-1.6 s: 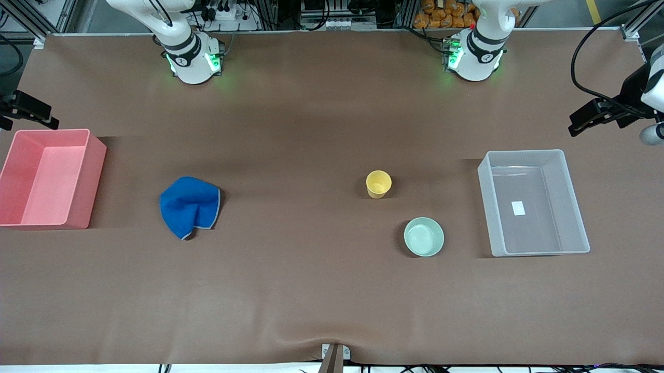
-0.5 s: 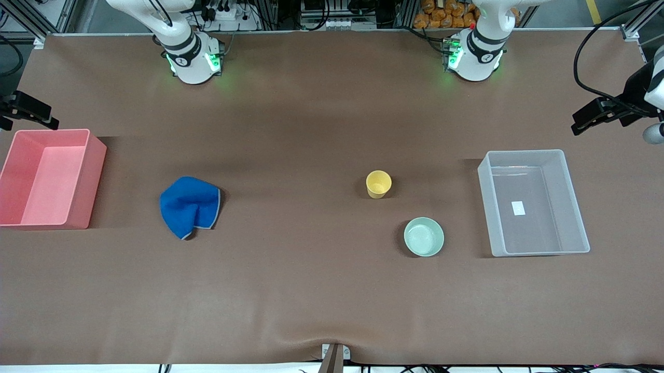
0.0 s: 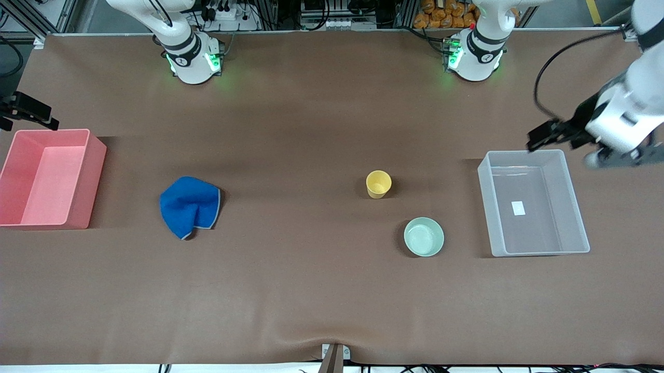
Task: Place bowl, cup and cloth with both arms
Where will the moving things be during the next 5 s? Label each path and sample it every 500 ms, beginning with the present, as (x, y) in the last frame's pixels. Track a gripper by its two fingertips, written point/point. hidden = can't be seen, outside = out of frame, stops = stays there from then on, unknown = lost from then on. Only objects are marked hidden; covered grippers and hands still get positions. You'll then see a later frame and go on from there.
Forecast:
mint green bowl: (423, 236) (423, 236) (423, 236) (423, 238) (426, 244) (467, 238) (513, 211) (525, 189) (519, 183) (511, 182) (503, 181)
robot's left gripper: (529, 151)/(568, 147) (446, 223)/(476, 214) (425, 239)/(450, 226) (425, 236)/(438, 228) (435, 237)/(436, 236) (478, 234)/(479, 233) (532, 207)/(533, 207) (548, 186)/(549, 186) (526, 182)/(527, 182) (516, 183)/(525, 183) (526, 186)/(556, 186)
robot's right gripper: (13, 127)/(56, 126) (15, 127)/(56, 126) (38, 136)/(76, 135) (61, 142)/(95, 140) (74, 145)/(107, 143) (85, 150)/(117, 149) (96, 159)/(126, 159) (105, 164)/(133, 165) (110, 164)/(138, 166) (118, 166)/(146, 167) (118, 170)/(146, 170)

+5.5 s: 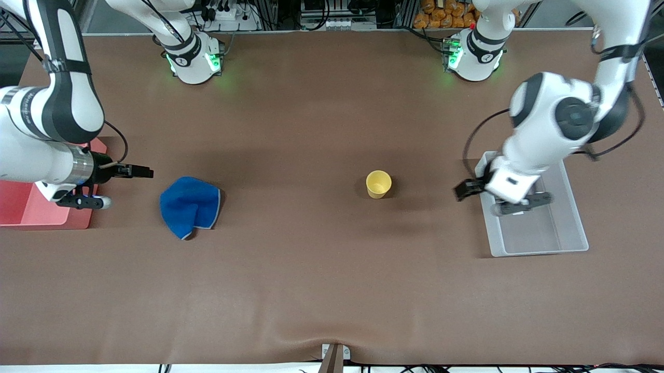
yellow cup: (379, 184) (379, 184) (379, 184) (384, 188) (389, 192) (410, 198) (489, 203) (552, 201) (543, 214) (537, 218) (535, 220)
blue cloth: (190, 206) (190, 206) (190, 206) (189, 206) (188, 206) (183, 207) (133, 199) (59, 163) (36, 164) (38, 172) (50, 179)
robot's left gripper: (460, 199)/(490, 191) (398, 197)/(423, 188) (381, 187)/(400, 179) (381, 179)/(393, 173) (387, 177)/(388, 177) (418, 191)/(418, 190) (507, 195)/(508, 195) (568, 195)/(568, 195) (562, 208)/(562, 208) (552, 215)/(552, 215) (546, 217)/(555, 217)
robot's right gripper: (123, 172)/(151, 174) (132, 185)/(159, 187) (145, 200)/(169, 204) (153, 204)/(176, 208) (162, 204)/(177, 206) (167, 207)/(168, 207) (113, 187)/(113, 187) (39, 152)/(40, 152) (4, 149)/(5, 149) (19, 163)/(19, 163) (26, 167)/(31, 167)

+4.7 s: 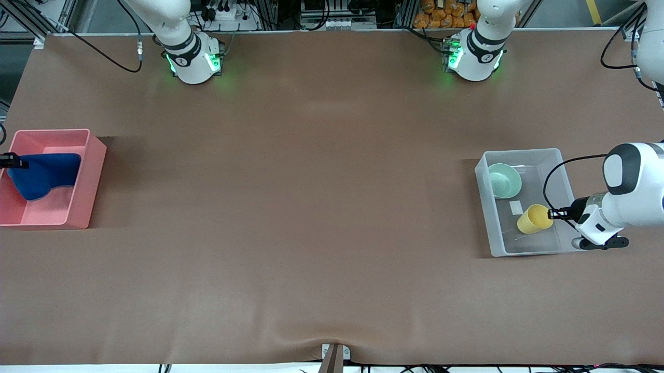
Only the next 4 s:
robot's left gripper: (551, 216)/(552, 216) (546, 220)/(564, 219) (564, 215)/(598, 213) (581, 191)/(622, 187) (610, 174)/(655, 169) (602, 168)/(647, 161) (595, 152)/(638, 145) (582, 143)/(625, 138) (579, 131)/(622, 127)
robot's right gripper: (26, 165)/(27, 165) (15, 171)/(31, 168) (3, 171)/(35, 169) (45, 172)/(81, 175) (45, 148)/(85, 150) (28, 124)/(68, 126) (21, 122)/(62, 123) stops

